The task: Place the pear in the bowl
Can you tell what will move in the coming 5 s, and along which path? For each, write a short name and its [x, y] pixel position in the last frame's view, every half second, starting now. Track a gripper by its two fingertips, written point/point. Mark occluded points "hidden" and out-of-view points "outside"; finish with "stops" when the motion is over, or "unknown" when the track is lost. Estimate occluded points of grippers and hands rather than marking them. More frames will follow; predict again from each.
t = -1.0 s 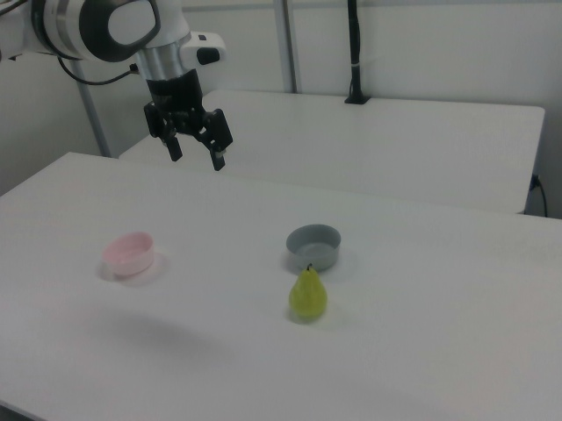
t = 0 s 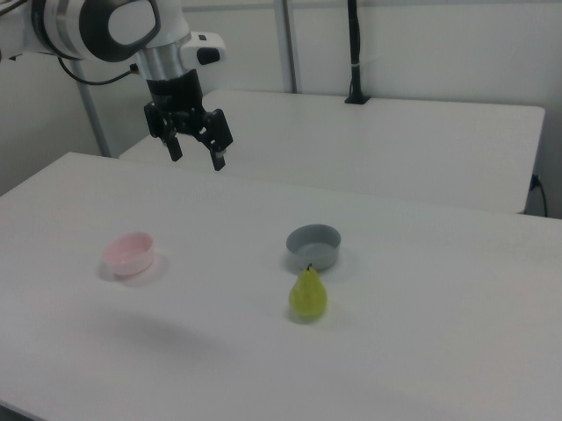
green pear: [308, 295] [308, 295] [308, 295] [308, 295] [308, 295] [308, 295] [308, 294] [307, 294] [299, 287] [289, 279] [256, 234]
gripper: [219, 168]/[180, 160] [235, 169]/[191, 165] [262, 181]/[213, 180] [289, 218]/[240, 217] [316, 254]/[269, 252] [328, 276]/[283, 273] [329, 289]/[287, 283] [326, 294]/[292, 289] [324, 294]/[295, 290] [315, 290]/[286, 285] [275, 236]/[244, 233]

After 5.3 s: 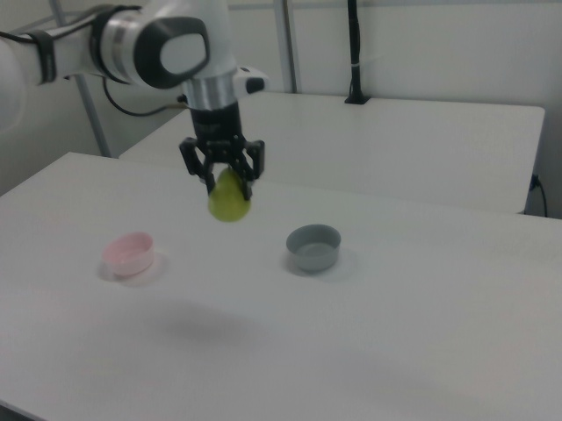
green pear: [229, 196] [196, 182] [165, 182] [136, 200] [125, 217] [125, 233] [125, 245] stops
gripper: [248, 198]/[216, 196] [215, 178]/[183, 177] [179, 173]/[150, 169] [145, 196]/[120, 191] [135, 221]/[111, 216] [138, 237]/[116, 233] [138, 243]/[115, 238] [144, 232]/[114, 226] [161, 198]/[131, 189] [185, 180]/[154, 170] [217, 181]/[180, 174]

